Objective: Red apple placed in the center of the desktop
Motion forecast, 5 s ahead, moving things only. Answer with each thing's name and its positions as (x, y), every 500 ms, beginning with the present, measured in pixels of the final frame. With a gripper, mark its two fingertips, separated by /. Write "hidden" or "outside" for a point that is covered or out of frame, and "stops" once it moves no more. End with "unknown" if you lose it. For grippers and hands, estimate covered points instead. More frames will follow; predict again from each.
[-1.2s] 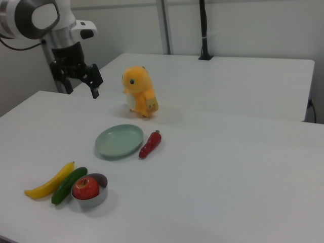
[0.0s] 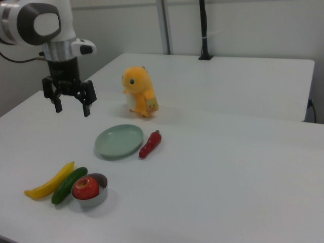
red apple: (86, 189) (86, 189) (86, 189) (86, 189) (86, 189) (86, 187) (86, 181) (86, 172) (79, 131) (85, 113) (100, 116)
gripper: (87, 115)/(62, 112) (78, 155)/(53, 151) (85, 180)/(60, 178) (94, 185)/(69, 184) (98, 185)/(73, 185) (97, 189)/(74, 189) (96, 190)/(76, 190) (96, 171)/(76, 172) (91, 127)/(70, 128) (84, 108)/(63, 108) (115, 118)/(95, 115)

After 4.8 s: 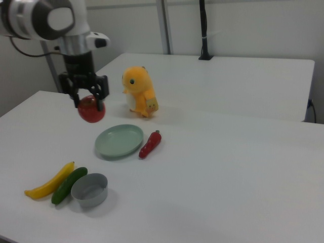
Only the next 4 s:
red apple: (92, 109) (113, 126) (134, 142) (155, 159) (159, 161) (163, 164) stops
gripper: (101, 110)/(81, 108) (125, 130)/(107, 126) (142, 144)/(124, 140) (164, 160)/(146, 157) (172, 164)/(153, 162) (175, 154)/(152, 152) (146, 116)/(124, 111) (97, 96)/(78, 88) (79, 99)/(58, 93)

